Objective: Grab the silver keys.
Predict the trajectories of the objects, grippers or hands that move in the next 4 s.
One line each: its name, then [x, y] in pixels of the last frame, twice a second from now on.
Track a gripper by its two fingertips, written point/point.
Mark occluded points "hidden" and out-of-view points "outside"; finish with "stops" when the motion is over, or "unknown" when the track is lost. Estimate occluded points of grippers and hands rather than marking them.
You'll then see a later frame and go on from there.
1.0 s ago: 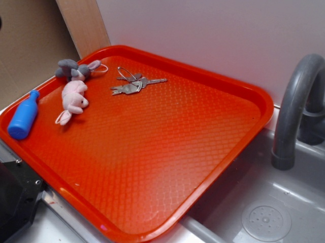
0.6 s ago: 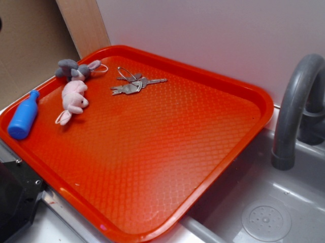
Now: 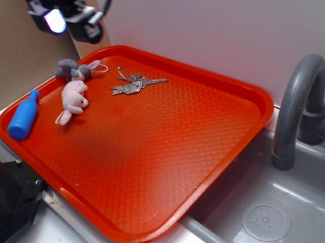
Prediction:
silver keys on a ring: [135, 84] [135, 84] [135, 84] [135, 84] [135, 84] [135, 84] [135, 84] [134, 81] [118, 42]
robot's right gripper: [63, 32]/[91, 38] [101, 38]/[133, 39] [93, 44]/[127, 31] [84, 57]/[116, 40] [77, 77]/[109, 64] [108, 80]/[139, 68] [126, 83]/[146, 77] [133, 77]/[142, 75] [111, 26]/[119, 27]

